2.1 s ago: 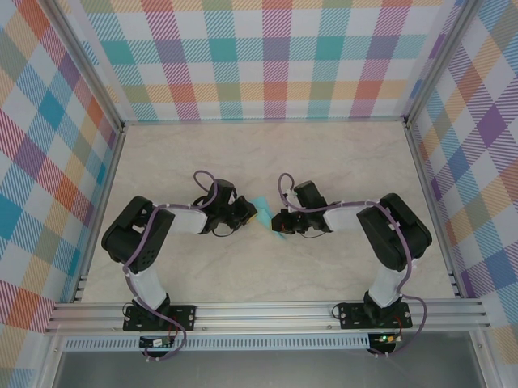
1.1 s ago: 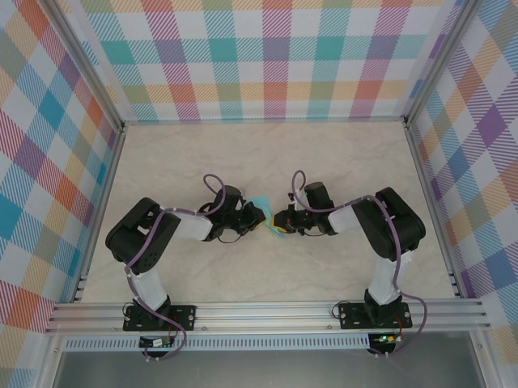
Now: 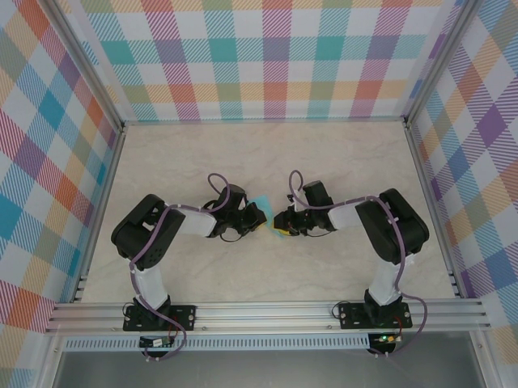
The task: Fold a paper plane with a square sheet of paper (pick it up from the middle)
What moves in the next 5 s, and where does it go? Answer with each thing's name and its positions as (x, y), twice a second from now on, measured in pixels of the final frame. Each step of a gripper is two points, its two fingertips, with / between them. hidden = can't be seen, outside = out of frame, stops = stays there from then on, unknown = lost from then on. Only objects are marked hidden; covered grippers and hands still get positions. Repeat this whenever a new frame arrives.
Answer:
robot's left gripper: (266, 221)/(266, 221) (267, 220)/(267, 220) (265, 222)/(266, 221) (269, 225)/(270, 224) (271, 222)/(272, 221) (271, 223)/(272, 222) (272, 223)/(272, 223) (272, 224)/(272, 224) (272, 223)/(273, 223) (273, 223)/(273, 223) (276, 226)/(276, 226)

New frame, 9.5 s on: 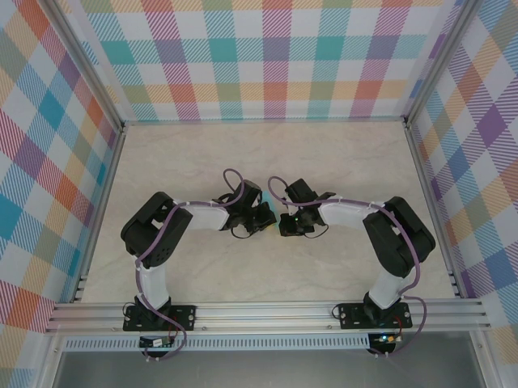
robot's left gripper: (275, 223)/(275, 223) (275, 223)/(275, 223) (275, 223)/(275, 223) (275, 222)/(275, 222) (274, 222)/(274, 222) (275, 222)/(275, 222) (271, 218)/(271, 218) (265, 211)/(265, 211) (251, 199)/(251, 199) (236, 187)/(236, 187) (277, 209)/(277, 209)

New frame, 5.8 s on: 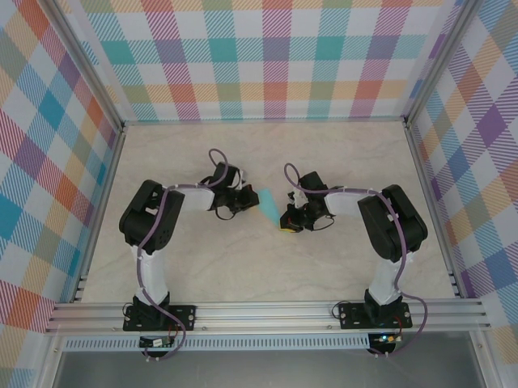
turquoise paper plane: (267, 205) (267, 206) (267, 206) (267, 208) (263, 212) (262, 213) (262, 212) (262, 212) (264, 210) (273, 203) (285, 209)
robot's left gripper: (257, 202)/(258, 202) (233, 191)/(238, 188) (231, 194)/(251, 187) (254, 208)/(273, 203) (251, 212)/(265, 208) (253, 213)/(263, 210) (252, 214)/(268, 208) (255, 212)/(267, 209) (256, 214)/(259, 213) (266, 198)/(266, 198) (277, 210)/(277, 210)
robot's right gripper: (282, 230)/(282, 230) (281, 227)/(284, 228) (285, 196)/(307, 202) (301, 202)/(327, 210) (303, 203)/(329, 211) (302, 205)/(327, 213) (301, 206)/(327, 214) (301, 205)/(327, 214) (301, 206)/(326, 215) (303, 198)/(326, 208) (291, 204)/(302, 210)

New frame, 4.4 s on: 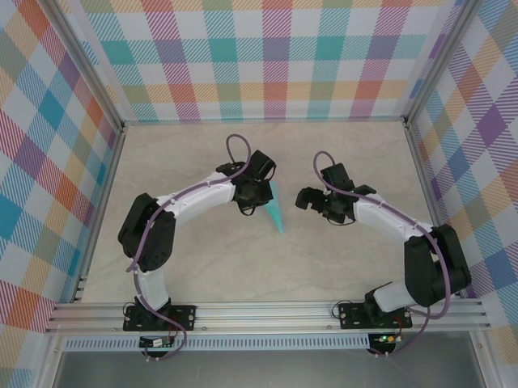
turquoise paper plane: (270, 201) (285, 208) (283, 212) (282, 216) stops
robot's left gripper: (262, 200)/(262, 200) (276, 207)/(276, 207) (275, 216)/(275, 216) (274, 216)/(274, 216) stops
robot's right gripper: (302, 203)/(327, 212) (296, 198)/(308, 204) (284, 214)/(293, 219) (280, 214)/(289, 218) (279, 218)/(291, 222) (285, 208)/(296, 213) (288, 213)/(290, 214) (295, 216)/(297, 217) (291, 207)/(299, 210) (283, 222)/(292, 224) (279, 229)/(288, 231)

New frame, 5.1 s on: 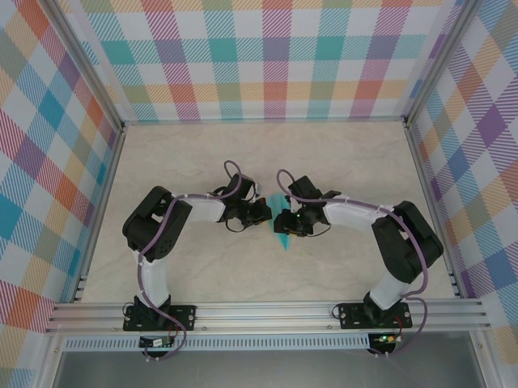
turquoise paper plane: (281, 217) (280, 217) (281, 217) (288, 214) (288, 210) (287, 197) (294, 169) stops
robot's left gripper: (271, 217)/(271, 217) (271, 217)/(271, 217) (271, 218)/(271, 217) (243, 202)/(261, 194) (219, 208)/(244, 197) (207, 207)/(233, 195) (192, 209)/(218, 198) (180, 207)/(208, 195) (144, 203)/(173, 191) (136, 210)/(165, 199) (151, 198)/(179, 192)
robot's right gripper: (276, 231)/(286, 233) (277, 233)/(286, 233) (282, 231)/(284, 231) (291, 224)/(291, 224) (288, 224)/(290, 224) (287, 201)/(288, 201) (294, 179)/(297, 179) (292, 175)/(307, 176) (333, 167)/(363, 171) (356, 183)/(385, 189) (348, 183)/(376, 186)

